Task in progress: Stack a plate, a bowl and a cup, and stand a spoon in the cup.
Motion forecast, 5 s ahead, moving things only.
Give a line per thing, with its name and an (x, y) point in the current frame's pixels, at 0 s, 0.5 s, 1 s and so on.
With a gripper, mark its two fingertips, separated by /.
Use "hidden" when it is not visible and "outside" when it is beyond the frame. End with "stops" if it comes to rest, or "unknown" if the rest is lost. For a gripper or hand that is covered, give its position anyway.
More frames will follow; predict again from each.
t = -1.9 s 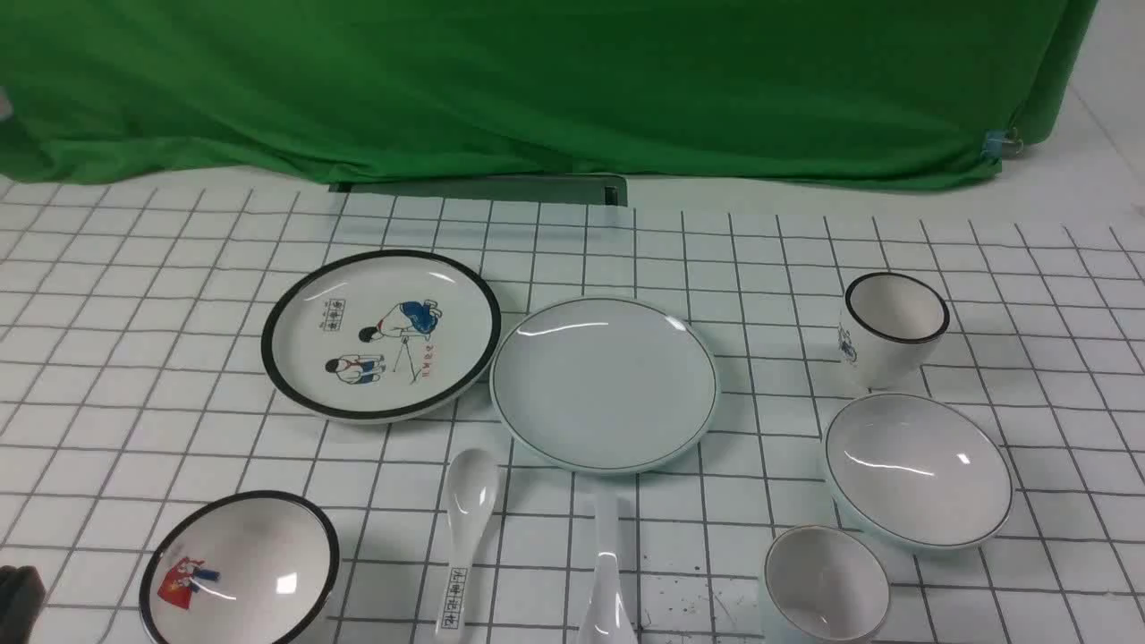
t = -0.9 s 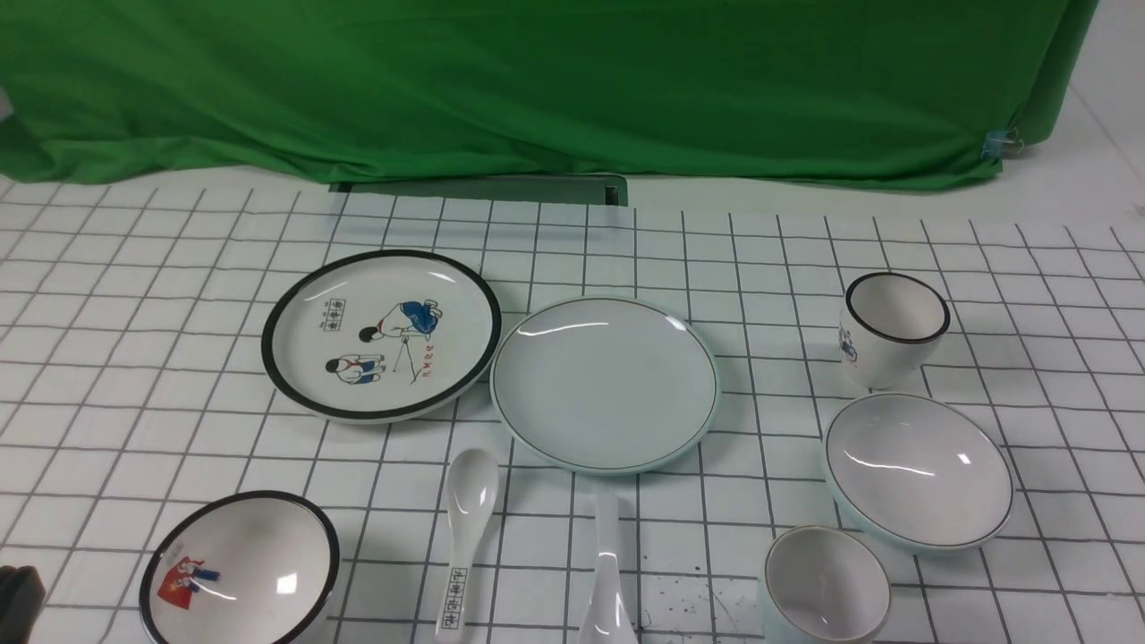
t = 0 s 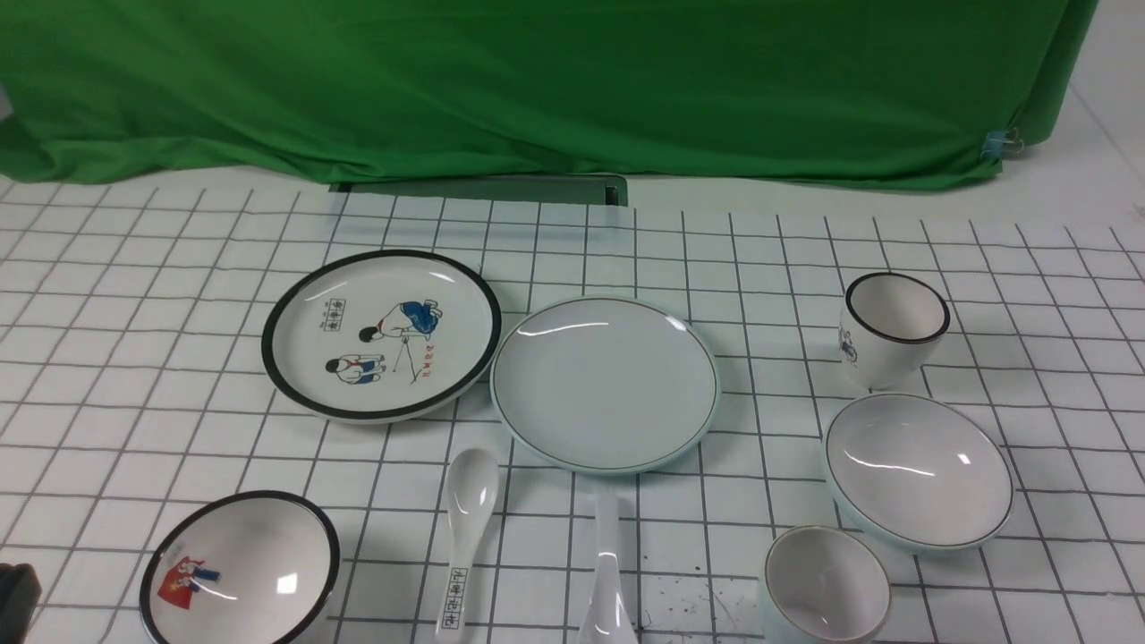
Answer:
pale blue bowl: (918, 472) (918, 472) (918, 472) (918, 472) (918, 472) (908, 471) (838, 366) (654, 331) (609, 340) (605, 354) (605, 354)
robot's left gripper: (16, 582)/(16, 582) (34, 538)/(34, 538) outside (69, 409)/(69, 409) (360, 404)/(360, 404) (366, 364)/(366, 364) (367, 332)/(367, 332) (368, 329)/(368, 329) (378, 313)/(378, 313) (371, 324)/(371, 324) (375, 326)/(375, 326)
robot's right gripper: outside outside outside outside (1005, 456)/(1051, 444) (929, 485)/(976, 476) (920, 360)/(930, 357) (674, 284)/(683, 281) (645, 328)/(671, 320) (801, 326)/(852, 284) (845, 537)/(898, 491)

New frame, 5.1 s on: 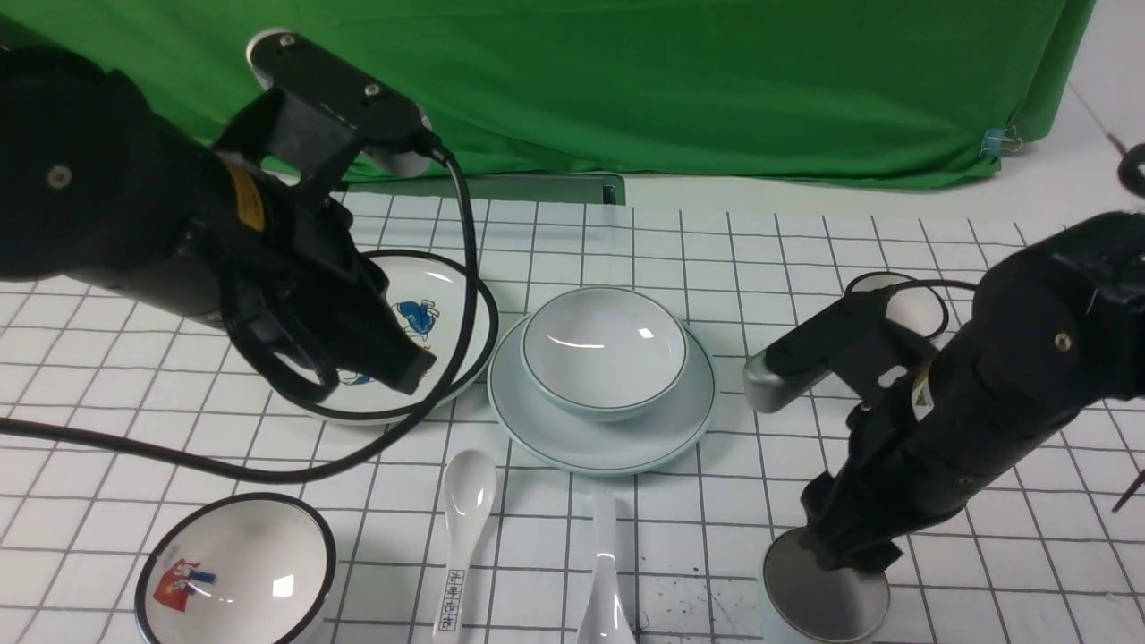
pale blue cup: (825, 589) (796, 580) (666, 259) (643, 287) (621, 315) (612, 326) stops
plain white ceramic spoon: (607, 578) (607, 578) (607, 578) (607, 578) (607, 578) (607, 578) (607, 578) (637, 592) (611, 378) (585, 165) (585, 218)
robot's left gripper: (375, 326)/(375, 326) (375, 326)/(375, 326) (375, 326)/(375, 326) (375, 326)/(375, 326) (378, 320)/(379, 320) (319, 348)/(322, 350) (265, 463)/(268, 466) (269, 468)/(273, 470) (275, 461)/(278, 463) (288, 434)/(292, 436) (299, 378)/(302, 381)
robot's right gripper: (821, 545)/(873, 498) (809, 550)/(818, 540) (682, 237)/(692, 228) (633, 299)/(642, 293) (639, 288)/(697, 249) (654, 452)/(712, 398) (565, 520)/(634, 491) (587, 534)/(610, 526) (533, 305)/(556, 291) (554, 102)/(576, 93) (553, 165)/(573, 155)

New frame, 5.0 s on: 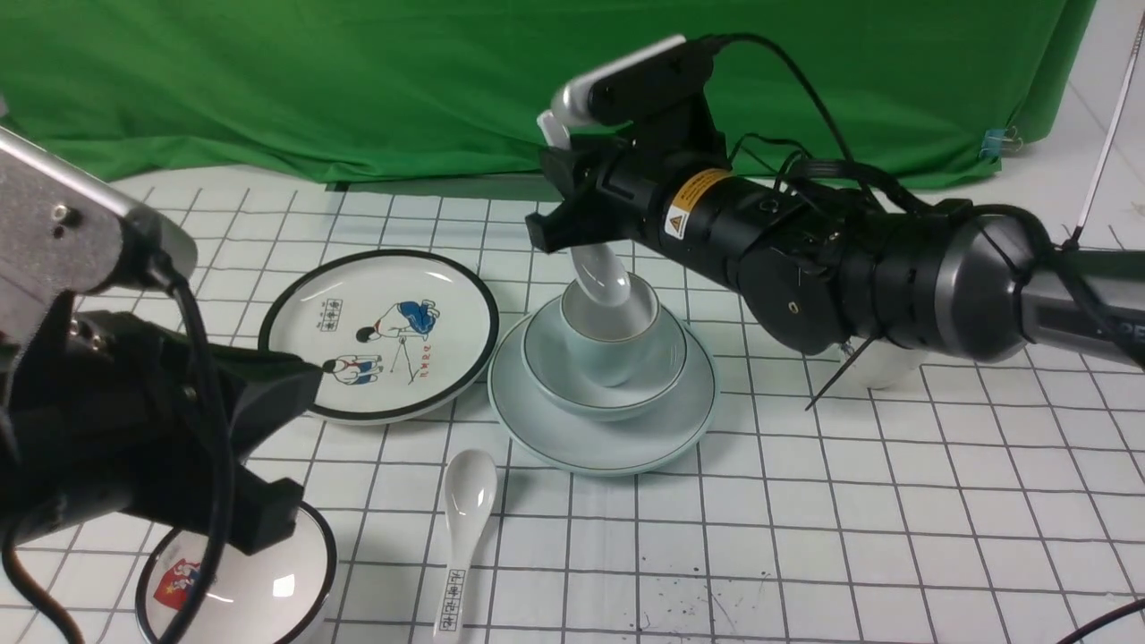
plain white ceramic spoon: (585, 218) (596, 277) stops
robot's left gripper: (299, 378)/(302, 381) (287, 388)/(290, 390) (62, 480)/(66, 483) outside/(3, 501) outside/(3, 501) outside/(3, 501) outside/(3, 501) outside/(3, 501) outside/(3, 501) (19, 457)/(23, 459) outside
robot's right gripper: (553, 165)/(573, 155) (550, 194)/(588, 174) (749, 3)/(750, 2) (1059, 101)/(1062, 99) (1127, 167)/(1141, 158) outside outside outside outside outside outside

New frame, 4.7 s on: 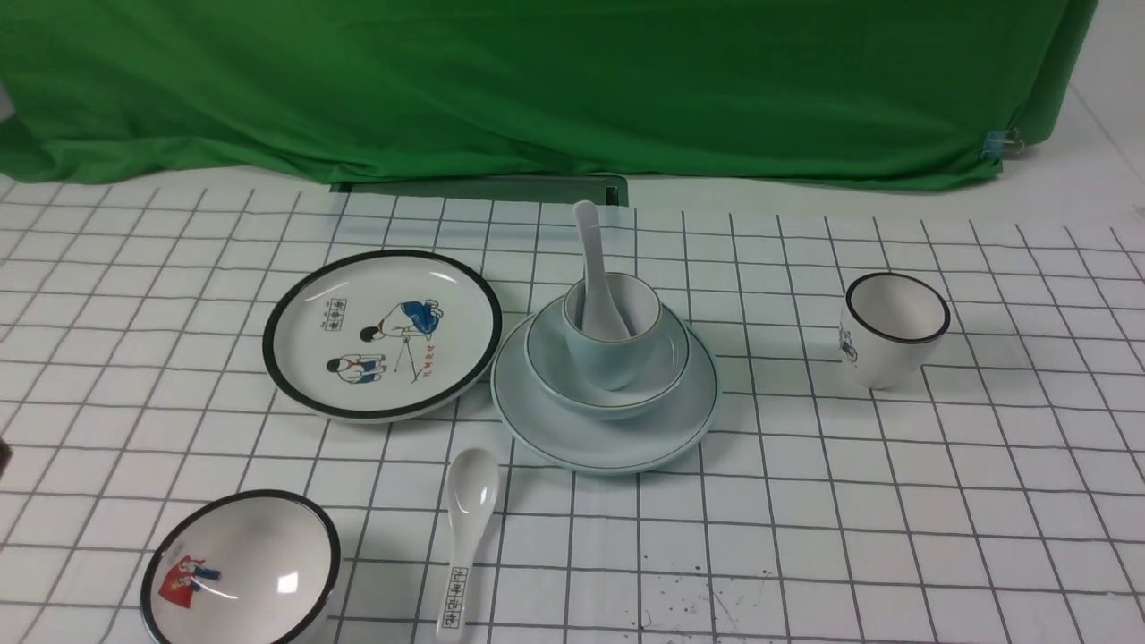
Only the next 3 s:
robot's left gripper: outside outside/(1, 567) (24, 586)/(28, 586) stops

